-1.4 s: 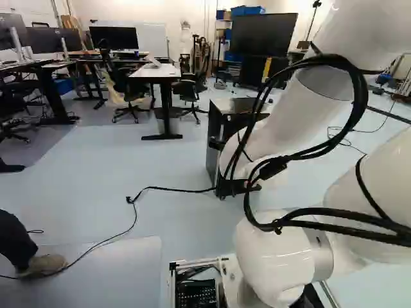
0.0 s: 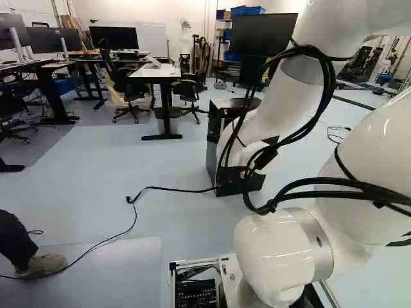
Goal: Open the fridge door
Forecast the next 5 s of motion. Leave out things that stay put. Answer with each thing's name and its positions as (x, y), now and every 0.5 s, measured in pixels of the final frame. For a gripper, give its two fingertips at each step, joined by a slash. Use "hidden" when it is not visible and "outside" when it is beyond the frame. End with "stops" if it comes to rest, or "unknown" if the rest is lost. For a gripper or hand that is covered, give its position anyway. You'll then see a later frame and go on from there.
robot gripper: (211, 137)/(247, 135) (209, 136)/(244, 134) (207, 136)/(242, 133) (205, 137)/(239, 132) (213, 134)/(240, 132) (217, 130)/(240, 134) (219, 128)/(239, 136) (222, 126)/(237, 137) (224, 124)/(236, 139) (226, 122)/(233, 138) (227, 121)/(231, 136)

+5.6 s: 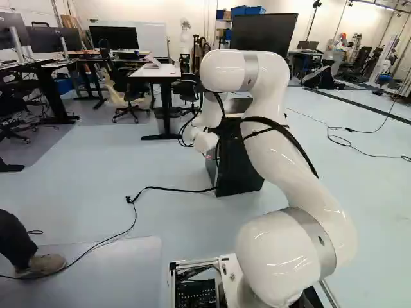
robot gripper: (231, 121)/(236, 137) (231, 121)/(235, 137) (231, 122)/(236, 139) (233, 123)/(240, 142) (234, 127)/(241, 146) (231, 125)/(239, 145) (229, 123)/(236, 144) (229, 123)/(236, 142) (232, 123)/(240, 143) (236, 125)/(245, 145) (241, 134)/(252, 154)

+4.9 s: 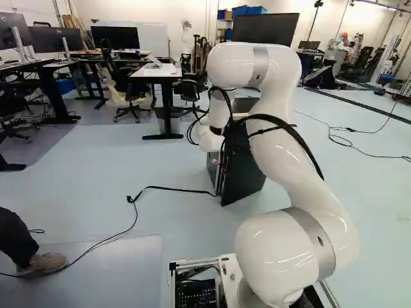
black mini fridge door: (250, 159) (255, 165) (260, 169) (266, 172) (268, 173) (268, 173) (268, 173) (269, 173) (273, 173) (280, 173) (286, 173)
long black cable: (136, 212) (136, 212) (136, 213) (136, 214) (137, 214) (137, 214) (137, 214) (137, 214) (138, 215) (141, 215) (144, 216)
robot gripper: (240, 132)/(250, 151) (246, 145)/(260, 165) (255, 158)/(269, 180) (262, 166)/(276, 189) (266, 160)/(282, 184) (274, 153)/(285, 177) (277, 149)/(287, 173) (281, 145)/(290, 169) (289, 141)/(296, 164) (298, 137)/(305, 159) (306, 134)/(312, 155)

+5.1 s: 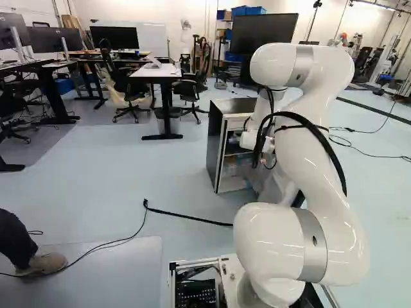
black mini fridge door: (288, 173) (293, 171) (297, 169) stops
long black cable: (145, 216) (150, 217) (155, 217) stops
robot gripper: (308, 133)/(313, 154) (315, 130)/(320, 150) (321, 128)/(326, 148) (320, 127)/(325, 147) (312, 127)/(319, 147) (303, 127)/(311, 146) (293, 127)/(303, 146) (284, 125)/(297, 142) (279, 122)/(295, 139) (269, 119)/(288, 133) (256, 118)/(280, 129)

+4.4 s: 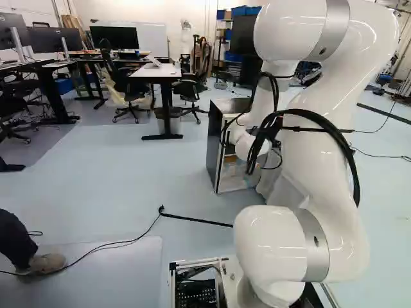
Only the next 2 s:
robot gripper: (272, 119)/(290, 134) (259, 118)/(281, 130) (245, 117)/(273, 126) (235, 115)/(266, 121) (229, 114)/(262, 118)

